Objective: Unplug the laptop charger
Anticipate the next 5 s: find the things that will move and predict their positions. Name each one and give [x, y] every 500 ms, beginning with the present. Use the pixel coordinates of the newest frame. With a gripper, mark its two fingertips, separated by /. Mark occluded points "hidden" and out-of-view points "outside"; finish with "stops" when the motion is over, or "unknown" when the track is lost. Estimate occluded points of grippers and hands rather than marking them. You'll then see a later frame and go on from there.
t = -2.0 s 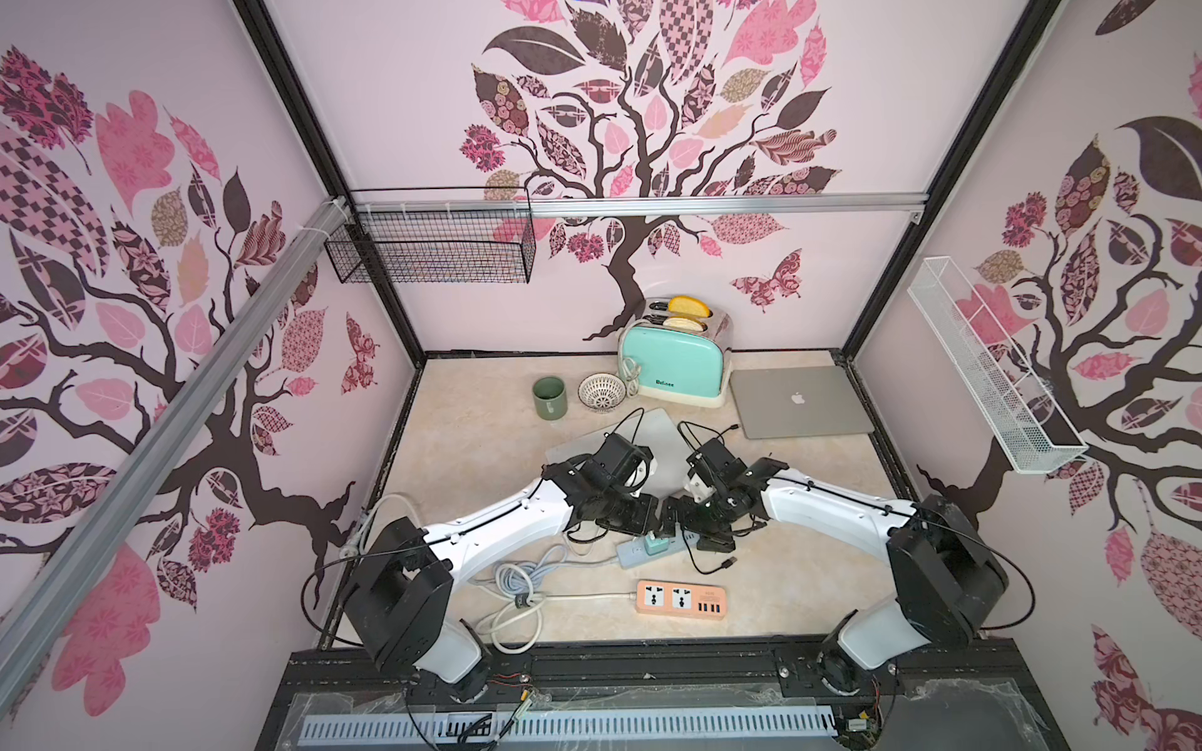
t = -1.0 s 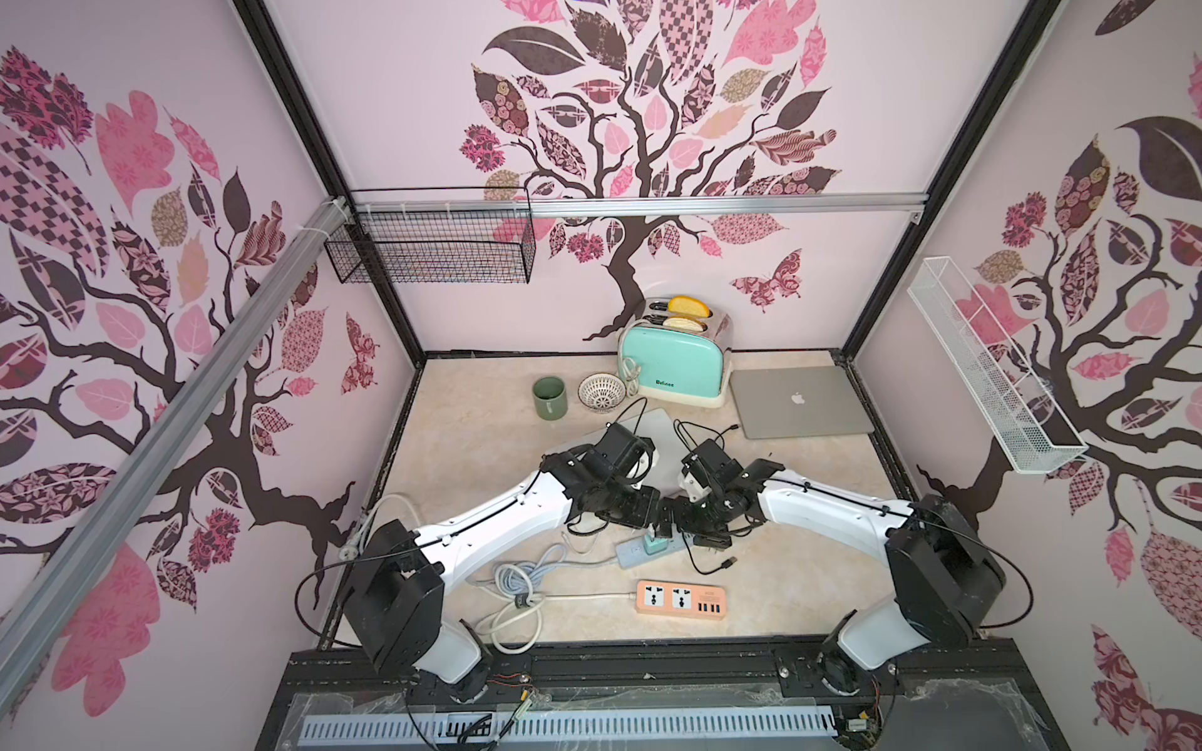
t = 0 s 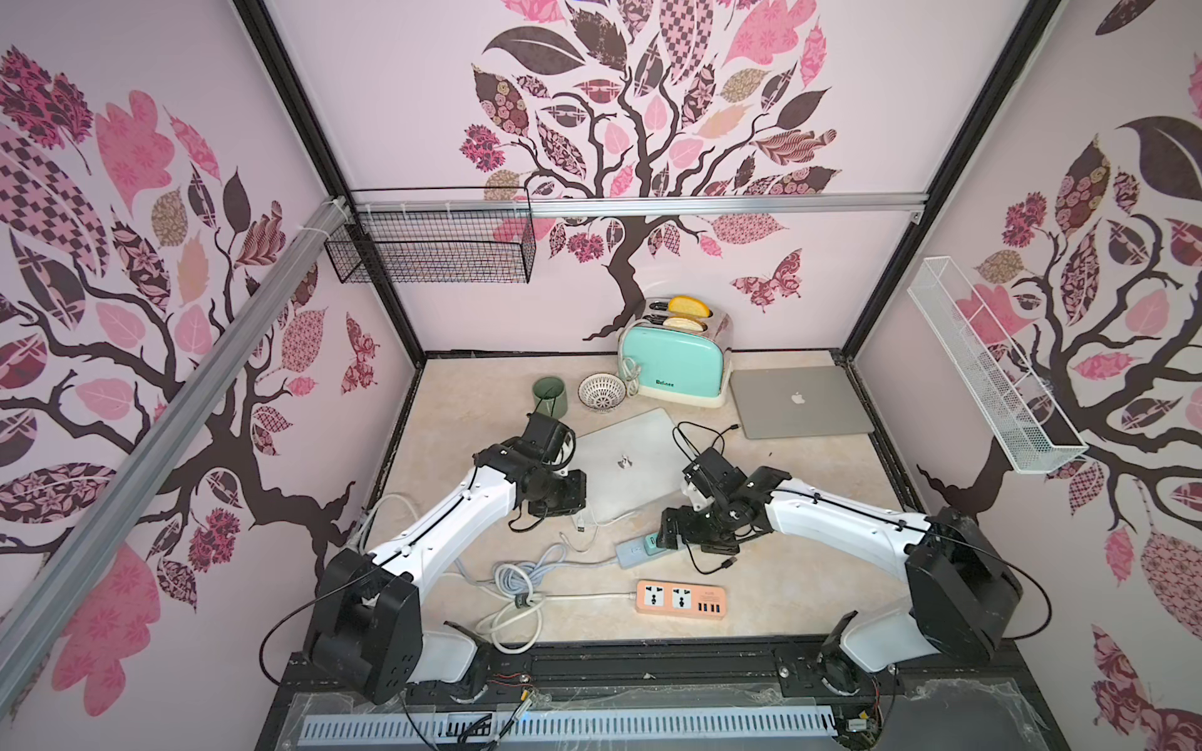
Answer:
robot's left gripper: [581, 504]/[583, 504] [542, 524]/[547, 522] [537, 519]/[561, 512] [581, 556]/[603, 551] [595, 560]/[616, 553] [603, 558]/[624, 552] stops
robot's right gripper: [657, 545]/[700, 550] [630, 538]/[673, 537] [629, 542]/[673, 538] [633, 550]/[677, 545] [635, 547]/[670, 545] [638, 548]/[666, 547] stops

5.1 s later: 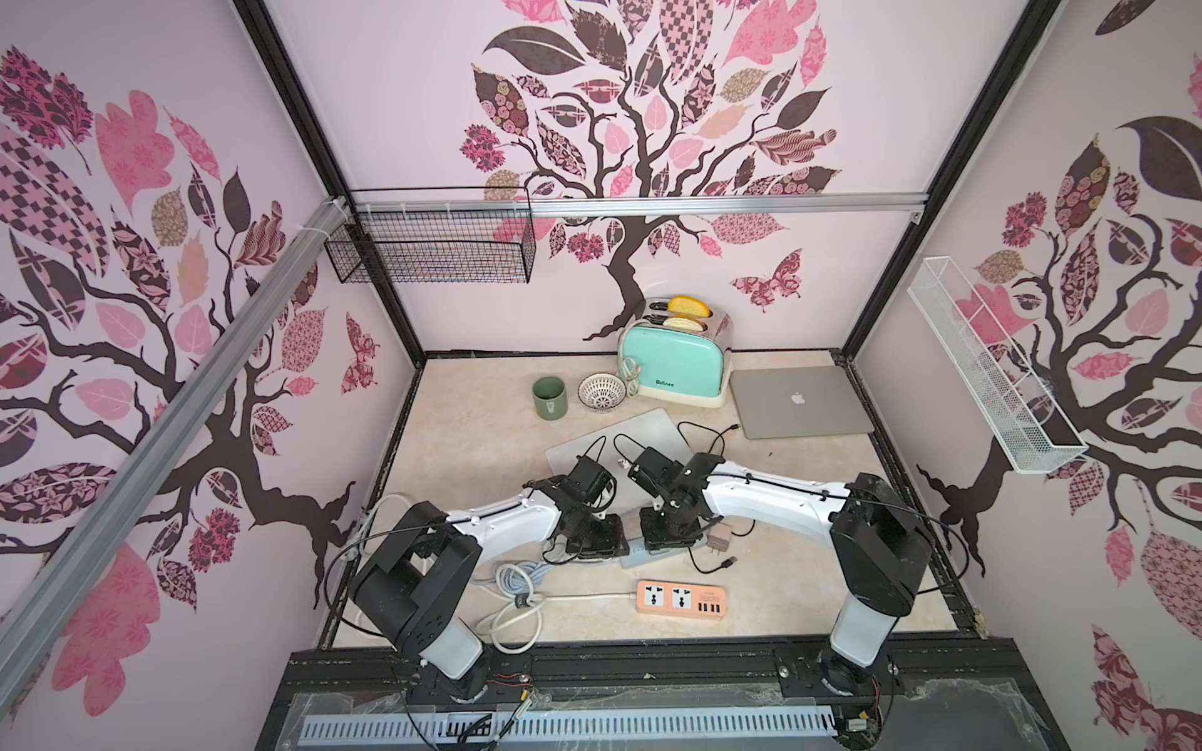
robot's left gripper: [607, 554]/[625, 553] [608, 554]/[625, 553] [596, 557]/[617, 556] [595, 540]/[622, 541] [577, 538]/[614, 540] [546, 507]/[593, 510] [487, 475]/[540, 468] [478, 456]/[529, 451] [460, 442]/[507, 433] [445, 442]/[492, 432] [454, 454]/[499, 445]
robot's right gripper: [645, 546]/[665, 544] [638, 528]/[657, 526] [682, 481]/[702, 485] [677, 496]/[699, 499] [676, 502]/[704, 505] [688, 456]/[734, 460] [778, 439]/[835, 455] [800, 473]/[851, 489] [778, 452]/[822, 460] [773, 440]/[817, 447] [774, 440]/[818, 447]

